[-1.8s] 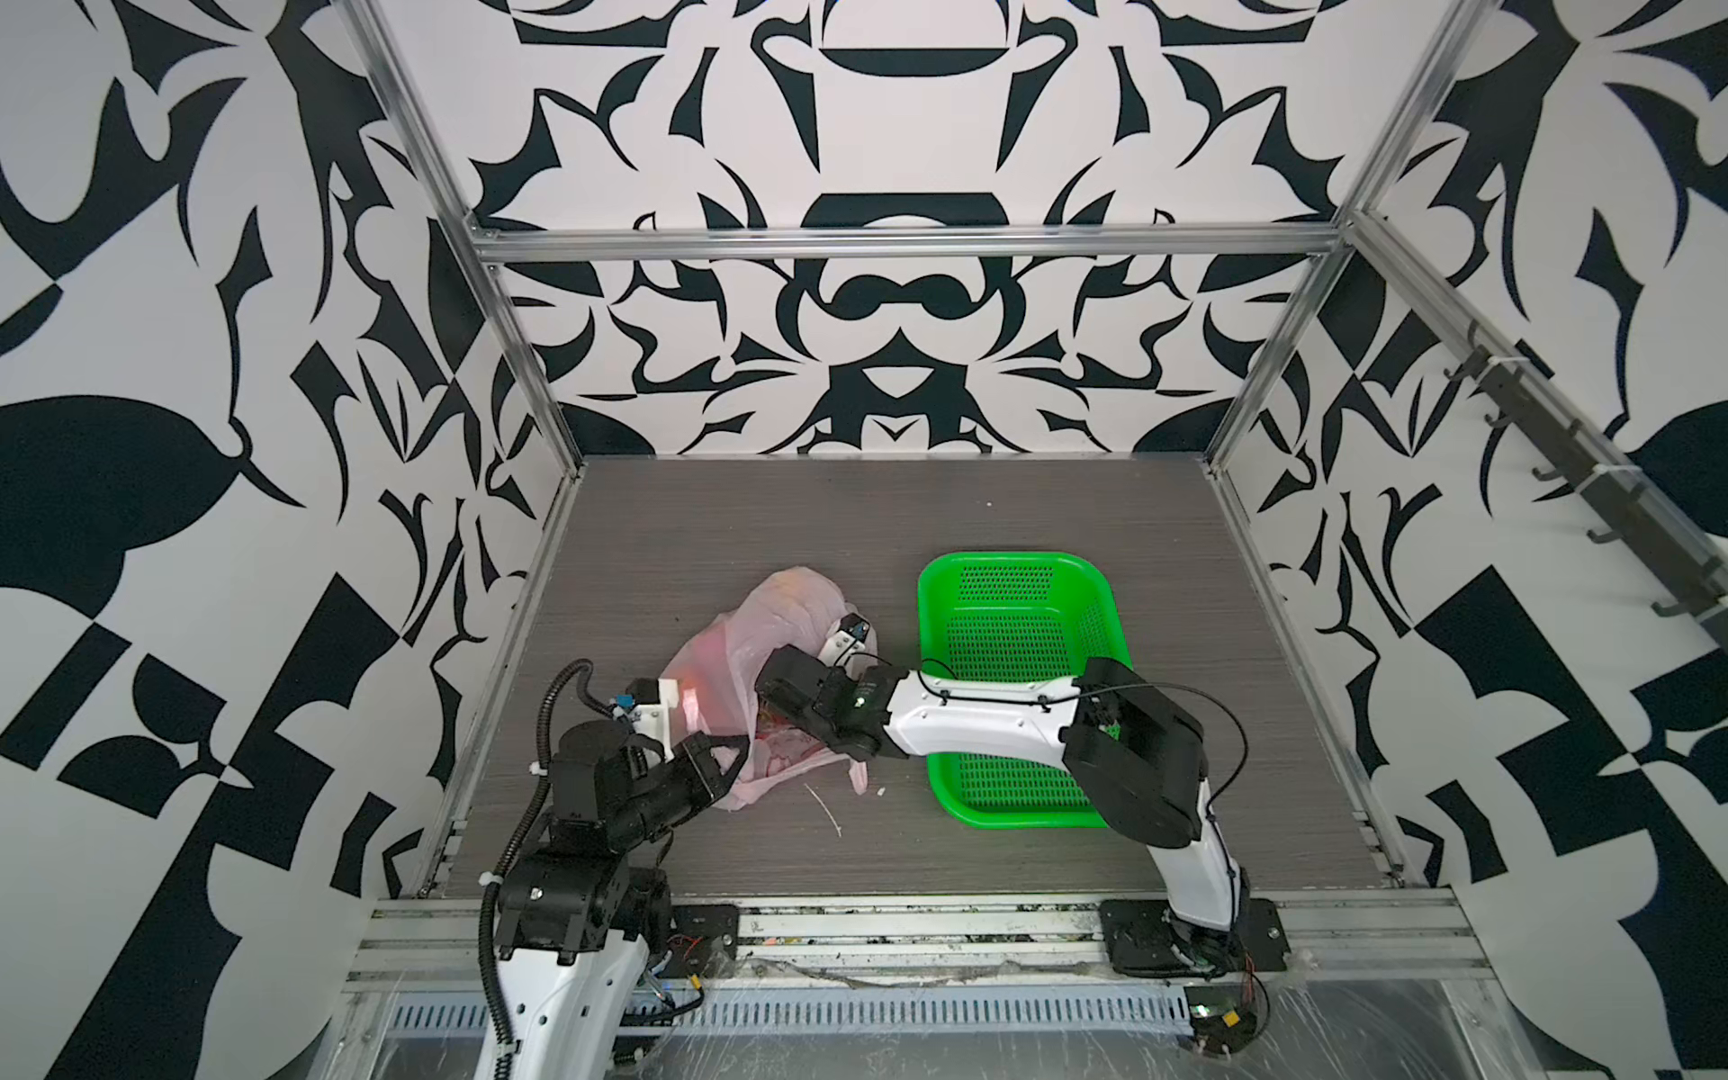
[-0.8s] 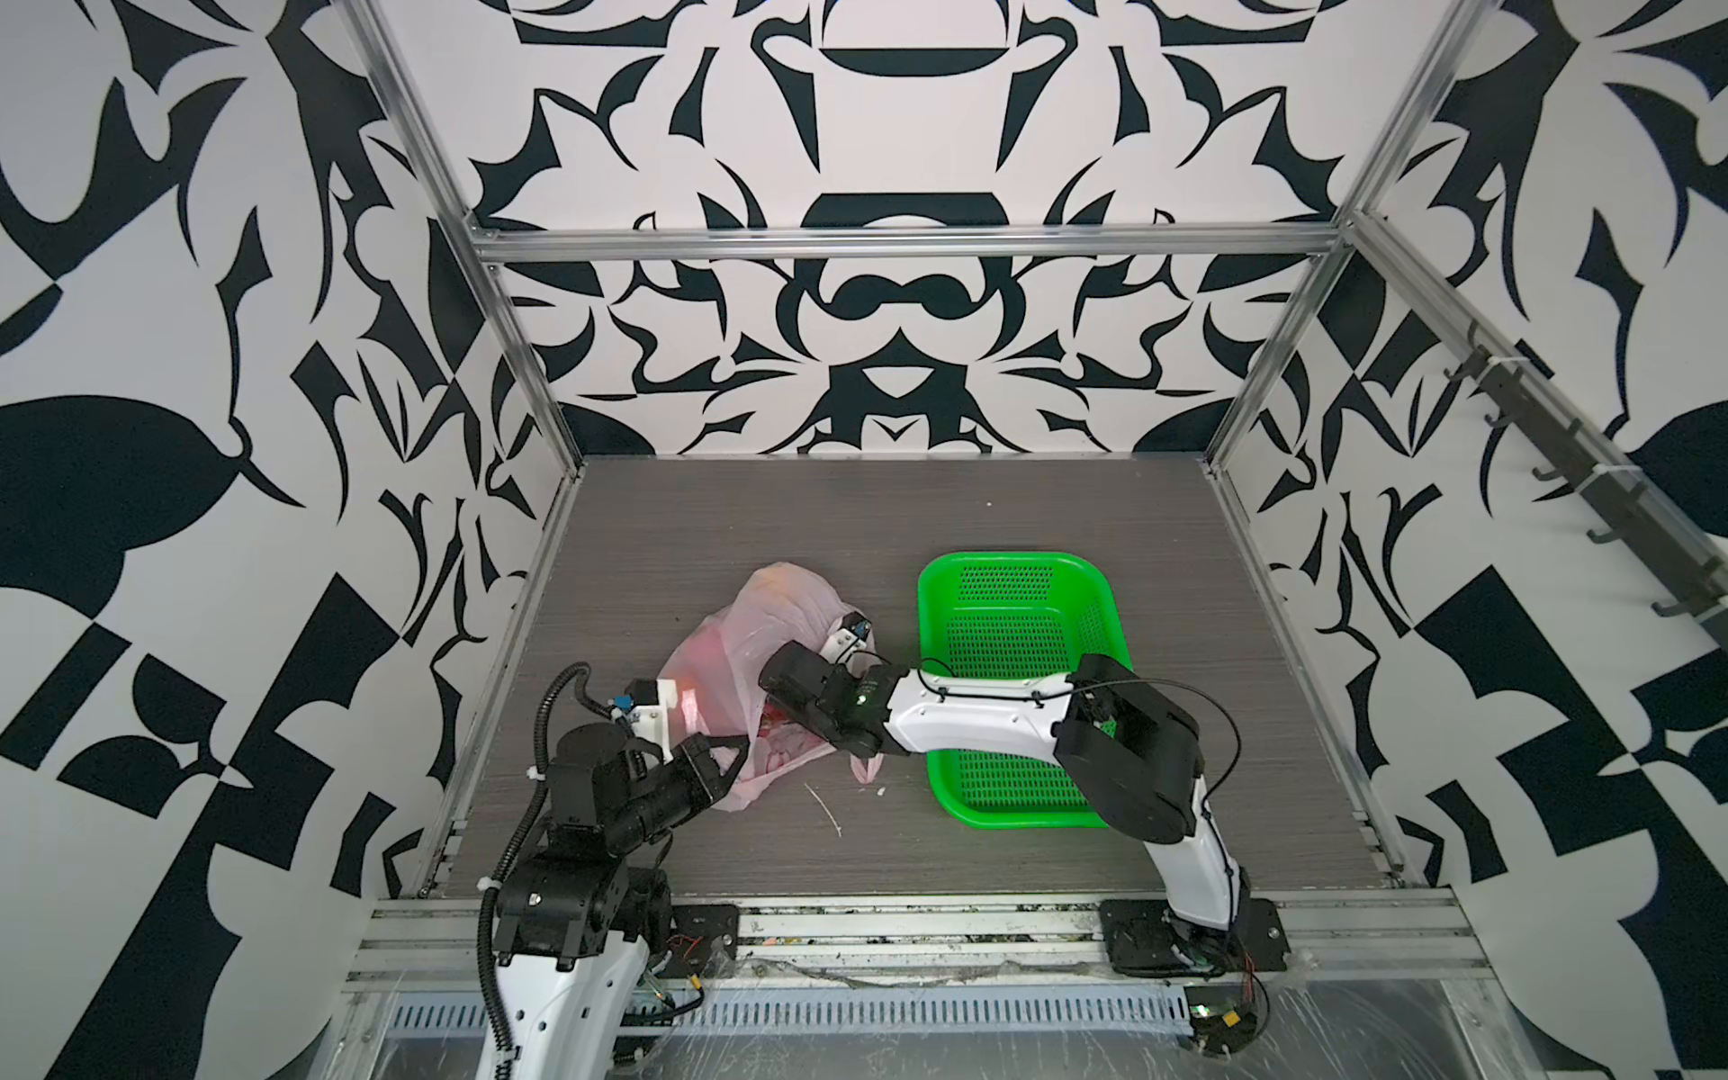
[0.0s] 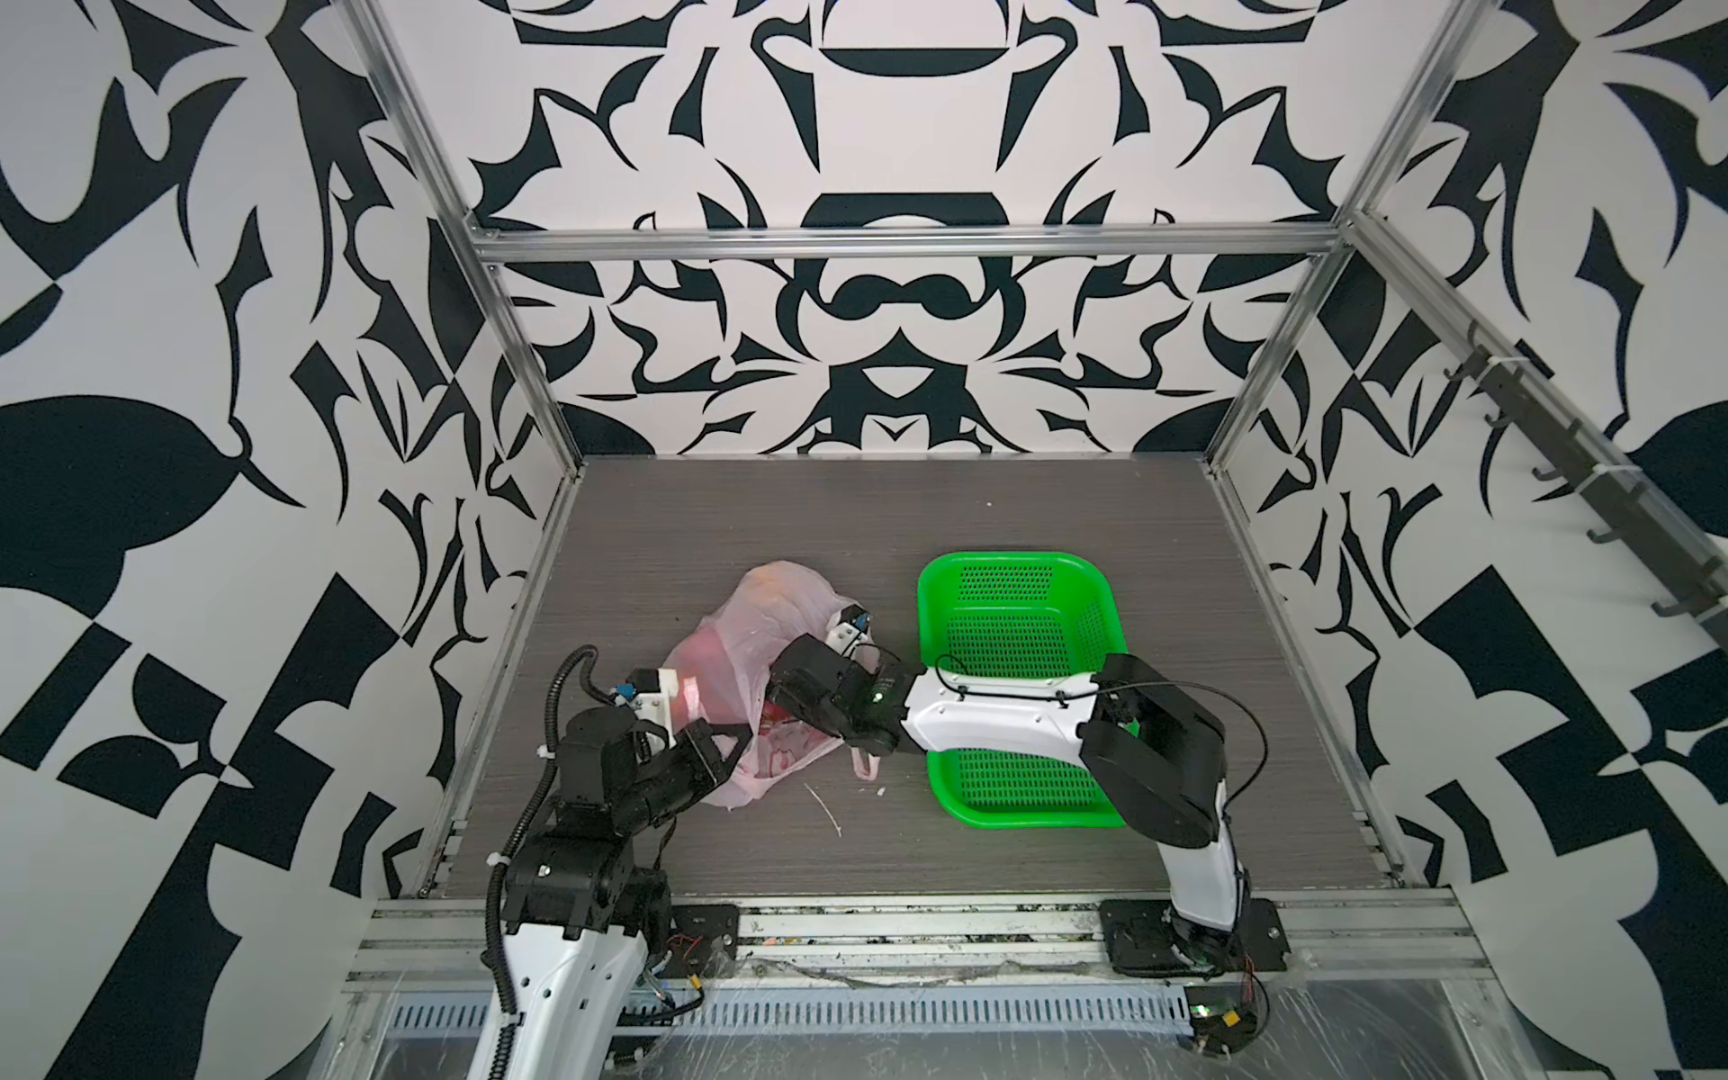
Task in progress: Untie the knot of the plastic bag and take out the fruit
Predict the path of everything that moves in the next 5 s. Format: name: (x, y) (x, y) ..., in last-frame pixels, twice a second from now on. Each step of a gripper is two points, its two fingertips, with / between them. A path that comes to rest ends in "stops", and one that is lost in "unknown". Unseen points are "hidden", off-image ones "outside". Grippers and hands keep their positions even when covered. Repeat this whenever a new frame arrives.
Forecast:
dark pink dragon fruit: (786, 715) (788, 699) (786, 680) (786, 667) (780, 667) (780, 685) (780, 703) (777, 668) (818, 621) (933, 574) (992, 595)
robot's left gripper: (750, 731)/(750, 731) (747, 713)/(748, 712) (742, 697)/(742, 697) (737, 691)/(738, 691) (735, 694)/(735, 694) (729, 677)/(730, 676) stops
robot's right gripper: (765, 676)/(800, 696) (768, 687)/(806, 700) (767, 683)/(807, 691) (772, 674)/(812, 678) (765, 679)/(805, 680) (763, 705)/(802, 703) (772, 723)/(811, 715) (755, 715)/(793, 702) (807, 616)/(845, 609) (925, 584)/(960, 591) (976, 600)/(1009, 616)

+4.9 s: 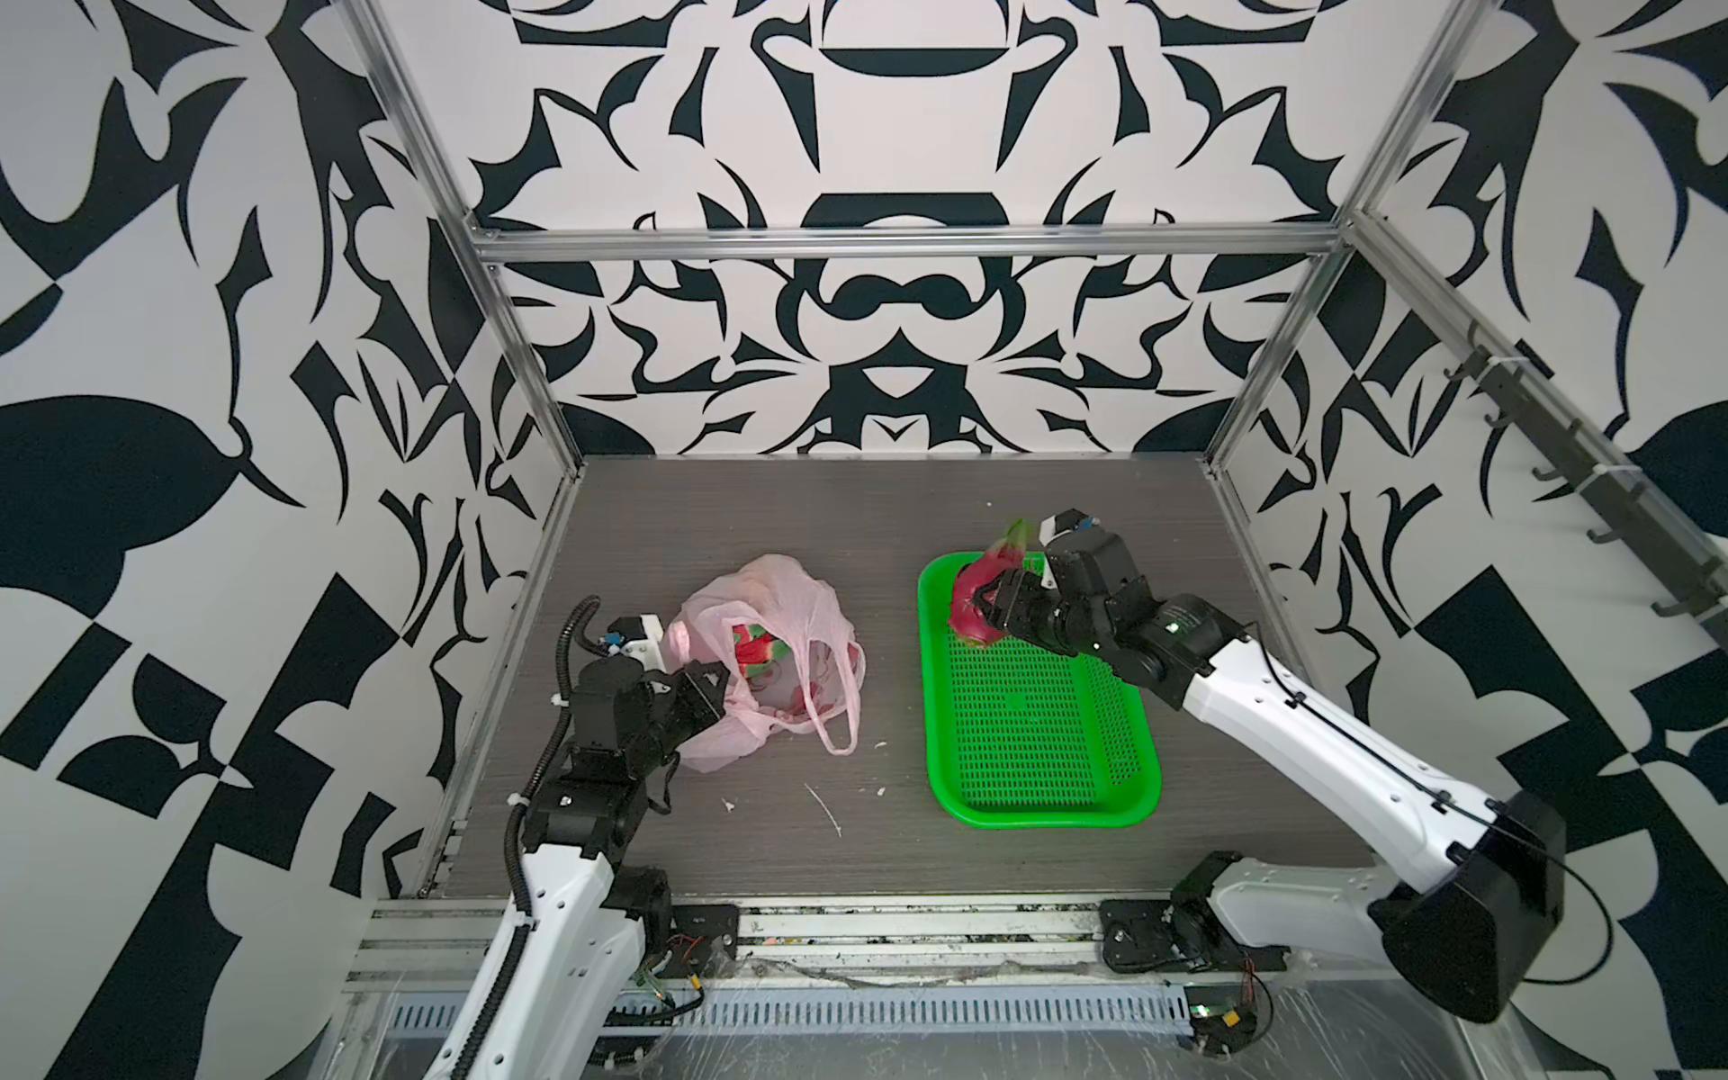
dark pink dragon fruit: (988, 591) (1013, 621) (1022, 635) (1007, 636) (998, 637) (996, 637) (994, 637) (994, 635) hidden hidden (1002, 632)
robot's left gripper: (725, 666)/(726, 666) (725, 666)/(726, 666) (724, 668)/(725, 668) (724, 671)/(724, 670) (724, 671)/(724, 670) (724, 670)/(724, 670) (724, 671)/(724, 671) (723, 675)/(723, 675) (725, 692)/(725, 692) (715, 710)/(715, 709) (712, 726)/(712, 725)
robot's right gripper: (971, 596)/(1005, 610) (1008, 630)/(1039, 654) (1009, 626)/(1034, 655) (990, 629)/(1014, 658) (983, 625)/(1005, 654) (976, 618)/(1007, 659) (969, 611)/(1008, 659) (984, 608)/(1027, 655) (903, 598)/(959, 609) (762, 671)/(799, 652) (763, 736)/(785, 722)

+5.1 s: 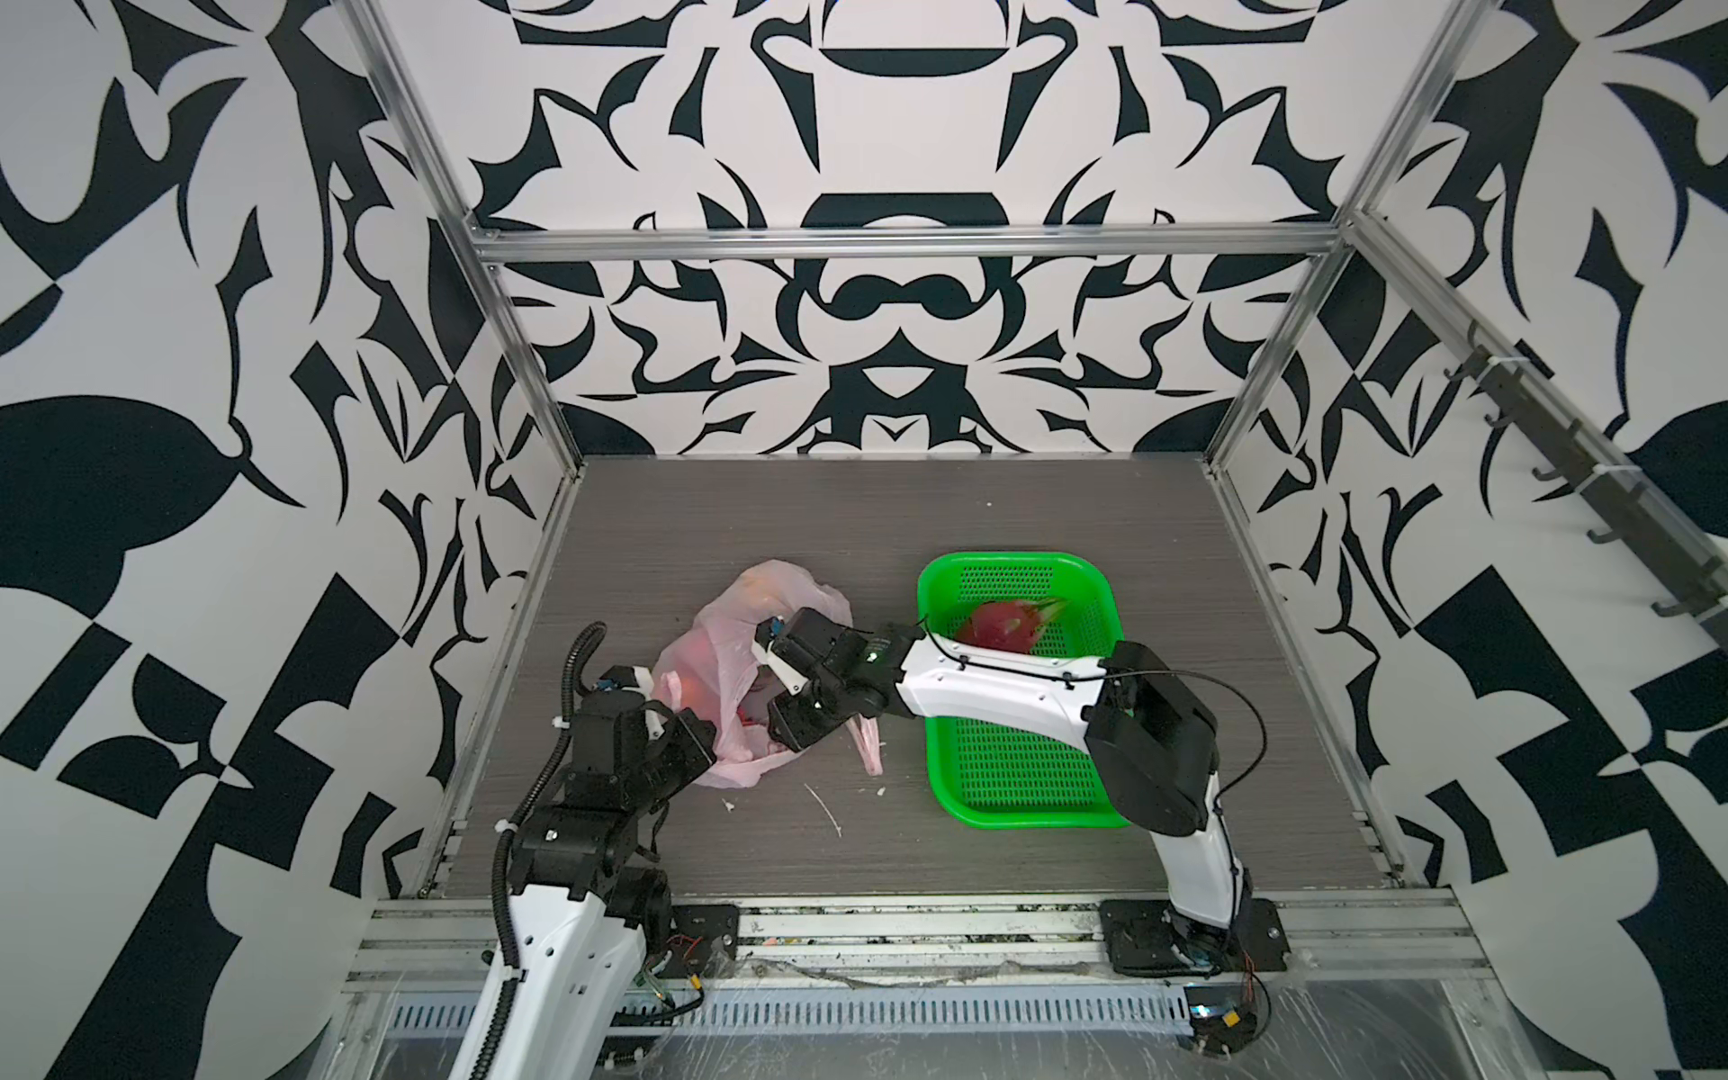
robot's right gripper: (764, 740)/(785, 726) (769, 772)/(788, 758) (772, 739)/(793, 729) (751, 677)/(775, 678) (724, 654)/(747, 660) (724, 636)/(743, 643) (722, 634)/(738, 640) (719, 632)/(730, 636) (718, 630)/(726, 632) stops

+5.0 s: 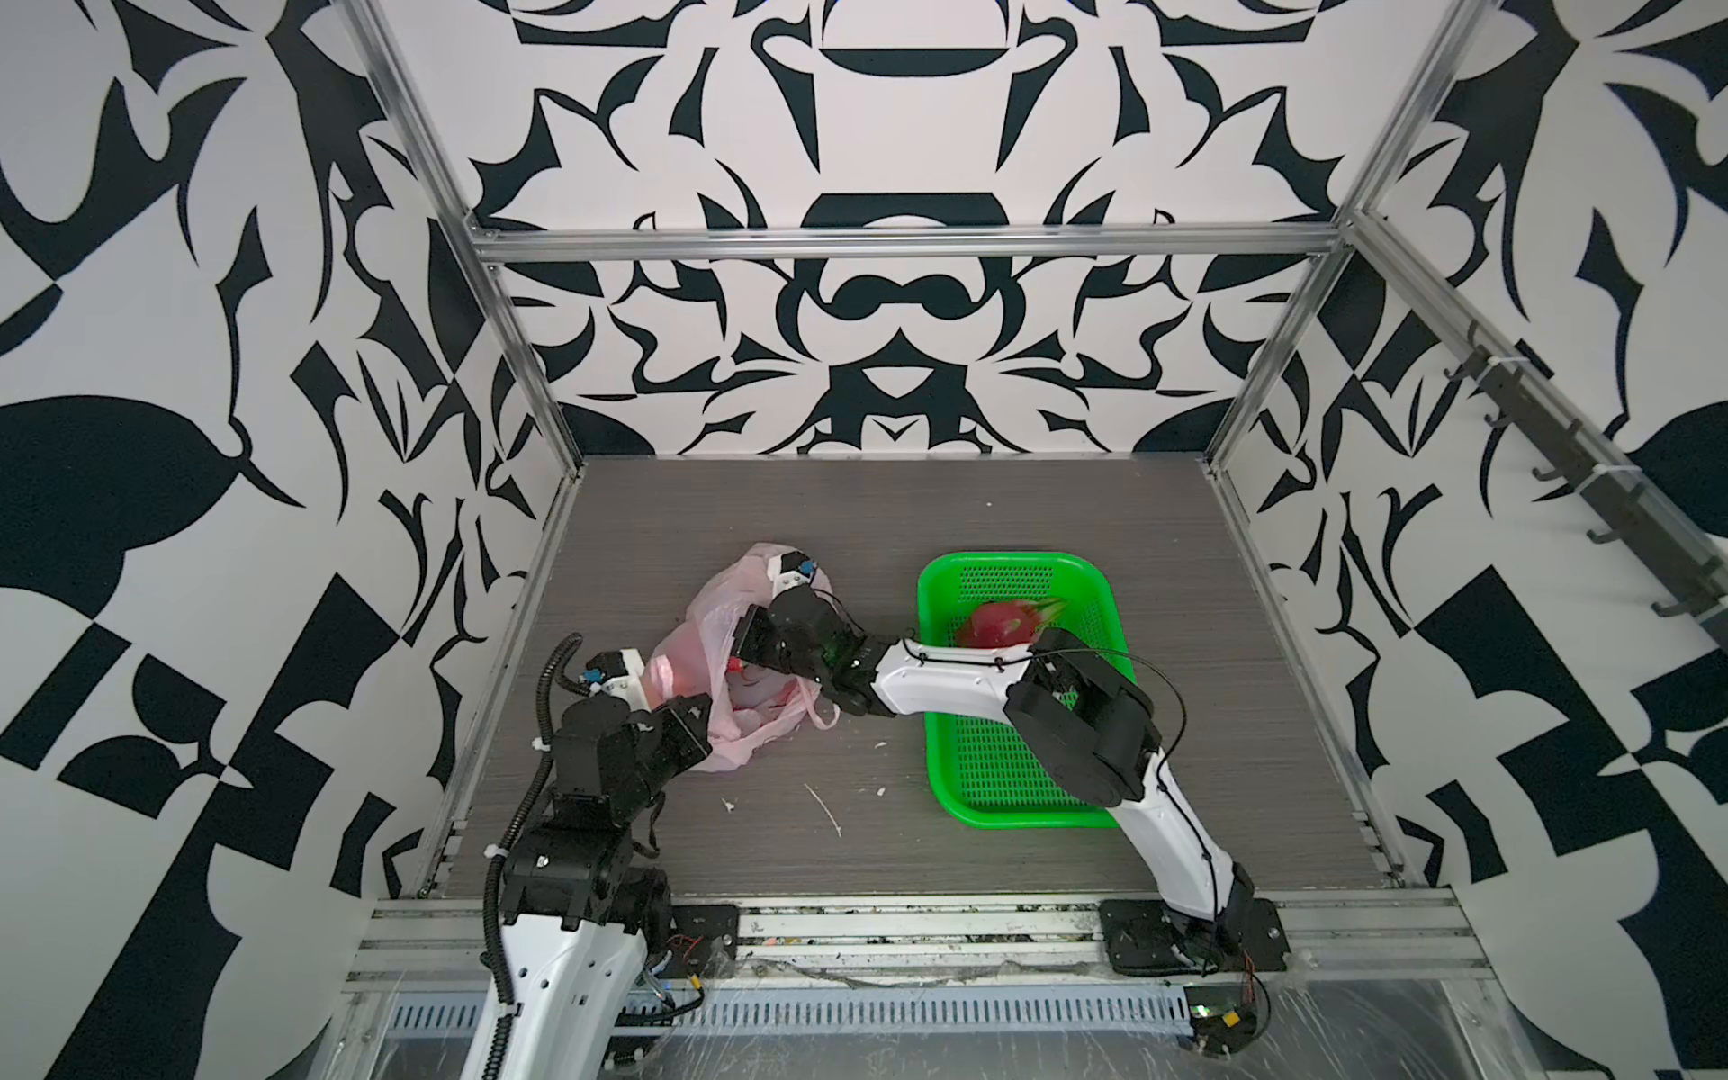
pink plastic bag: (743, 659) (743, 659) (751, 663) (762, 668) (766, 674) stops
bright red dragon fruit: (751, 653) (751, 656) (759, 676) (774, 691) (784, 698) stops
robot's right gripper: (715, 625)/(718, 626) (720, 629)/(722, 630) (740, 646)/(743, 647) (762, 673)/(764, 674) (778, 681)/(781, 681) (782, 685)/(790, 685) (766, 703)/(796, 705) (766, 683)/(837, 700) (764, 686)/(825, 704) (754, 678)/(822, 702) (758, 671)/(823, 697)

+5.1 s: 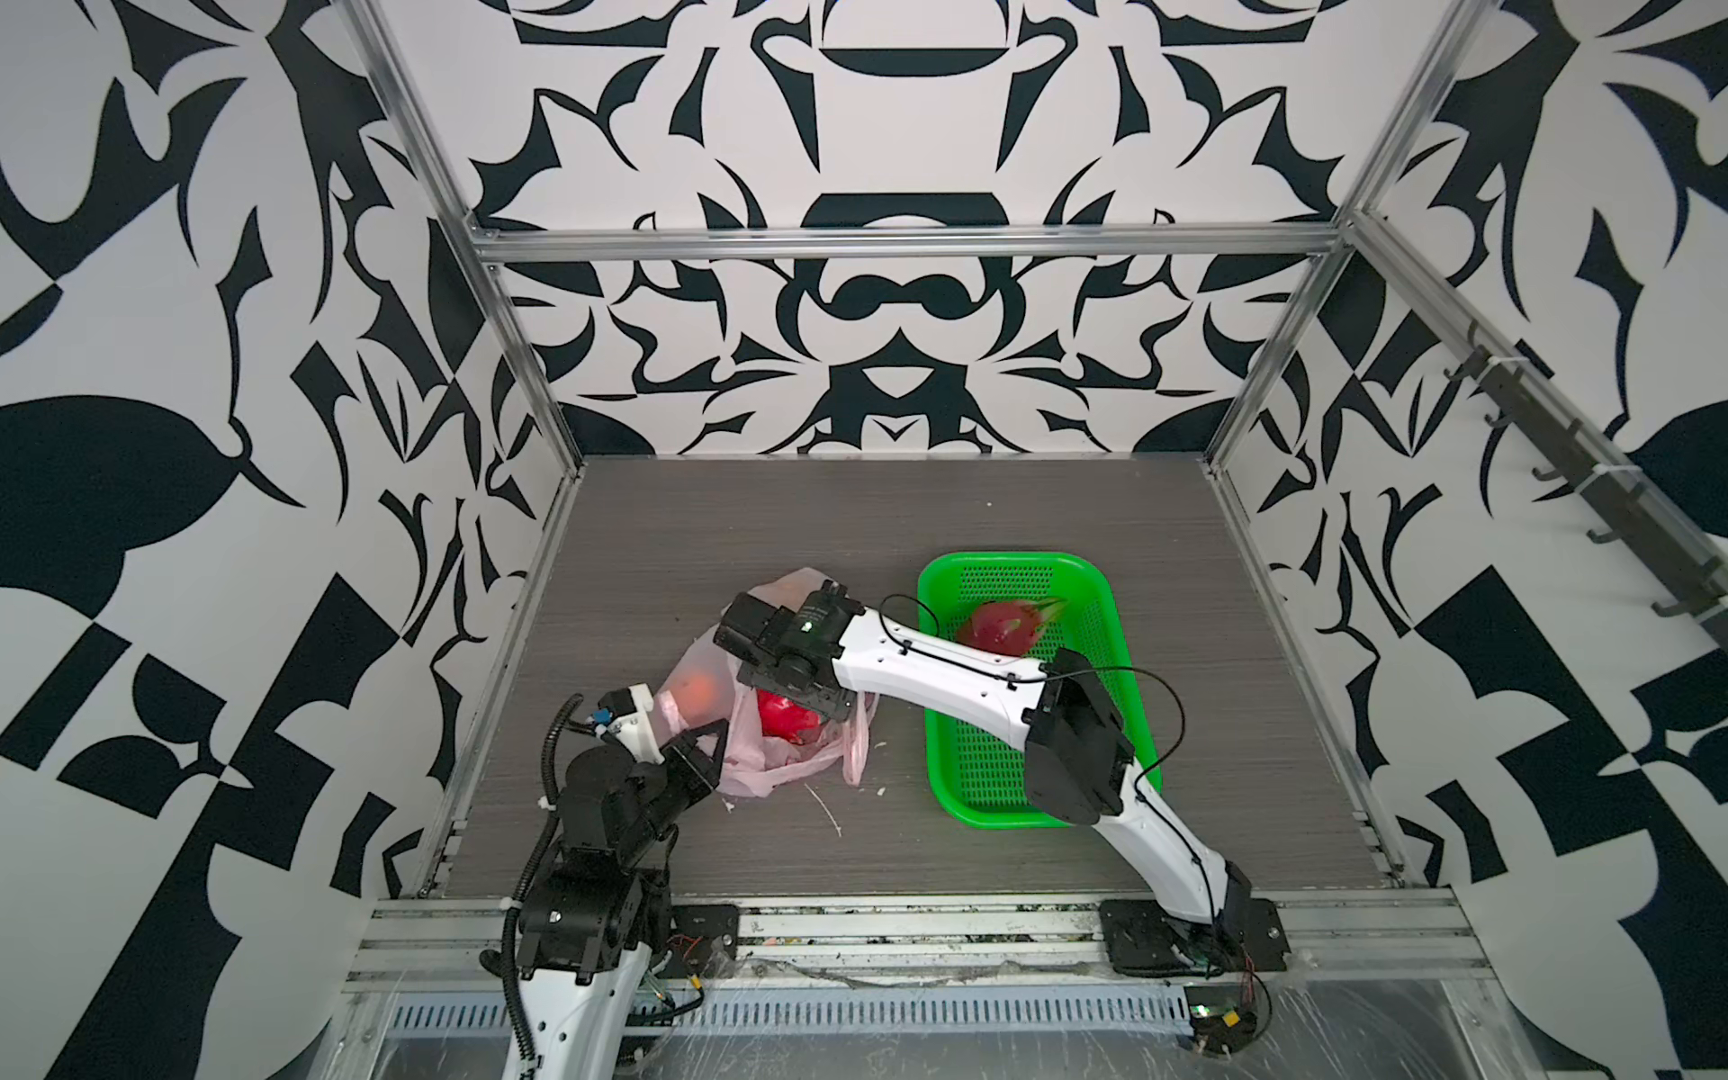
robot's left gripper: (727, 726)/(727, 725) (729, 723)/(729, 723) (716, 719)/(716, 719) (691, 712)/(691, 711) (704, 718)/(705, 717) stops

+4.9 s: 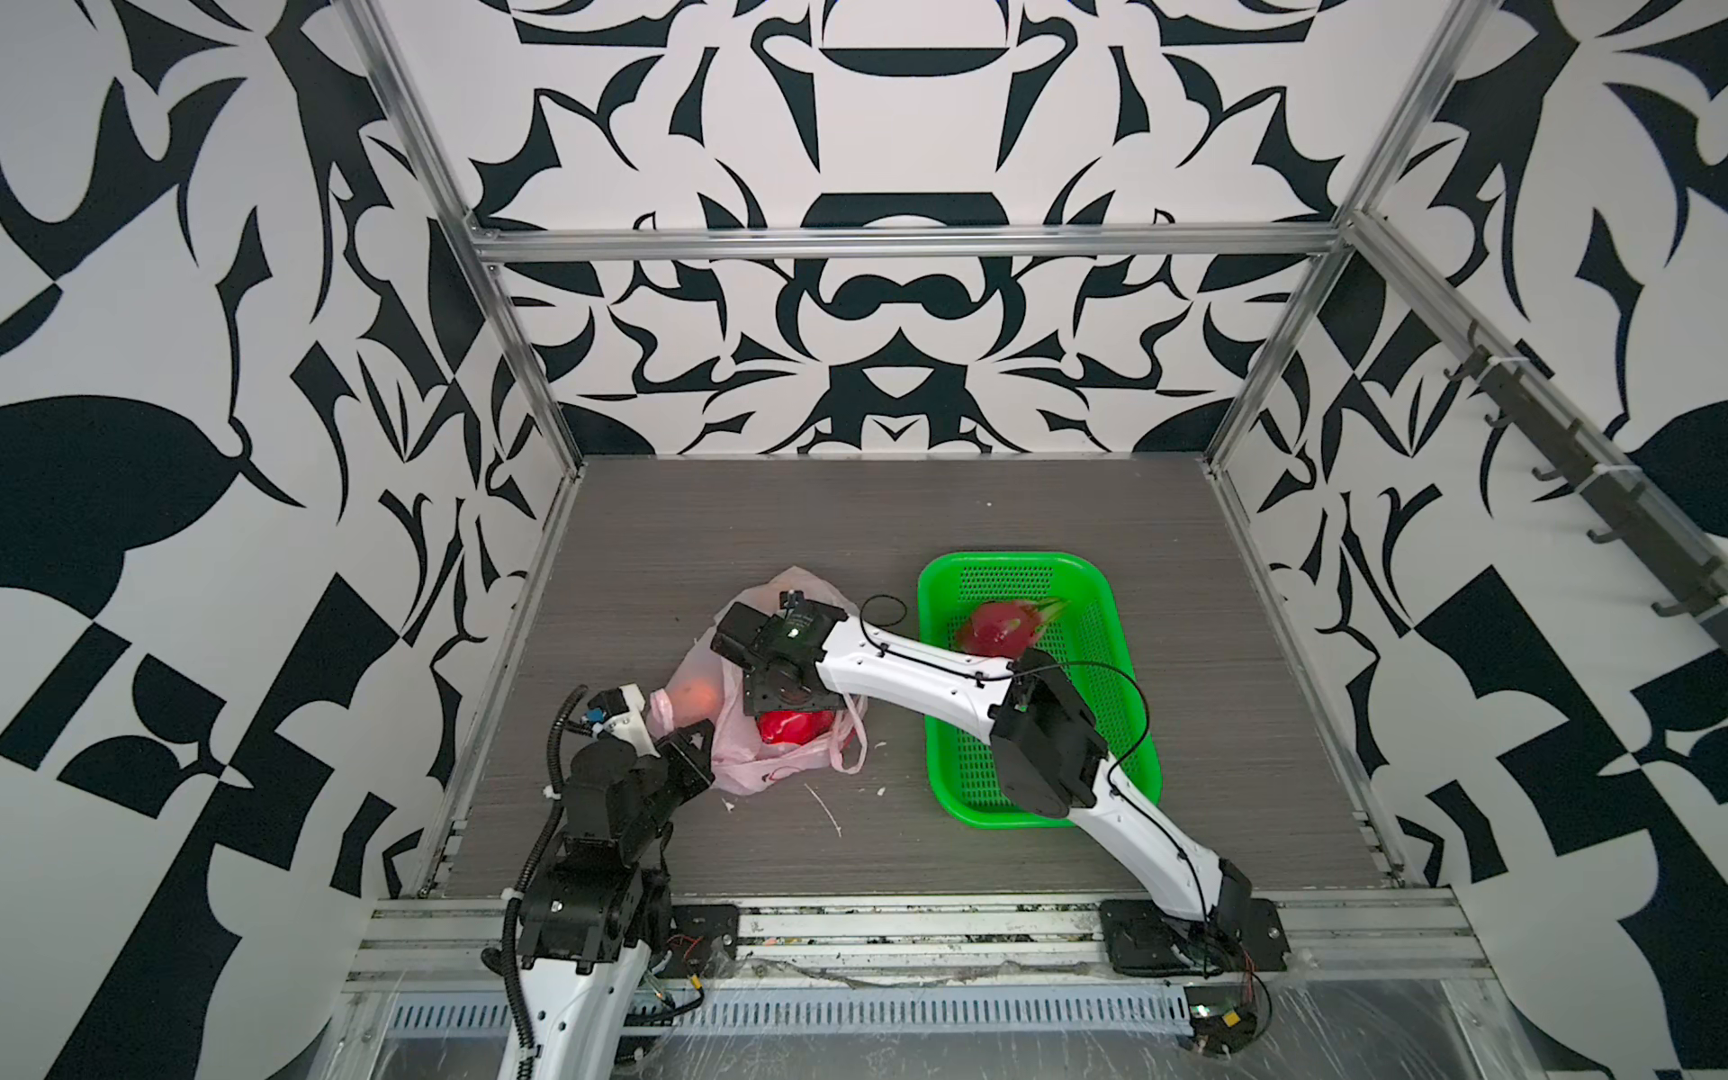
robot's left gripper: (710, 725)/(710, 725) (710, 723)/(710, 723) (711, 723)/(712, 723) (712, 723)/(712, 723) (713, 717)/(713, 717) (710, 692)/(711, 691) (706, 685)/(707, 684) stops
robot's right gripper: (756, 698)/(815, 694) (754, 690)/(813, 686) (750, 684)/(810, 680) (745, 671)/(806, 669) (736, 658)/(799, 657) (749, 680)/(812, 674) (740, 689)/(802, 680) (730, 697)/(791, 685) (721, 715)/(781, 700) (726, 721)/(785, 701) (717, 689)/(777, 663)

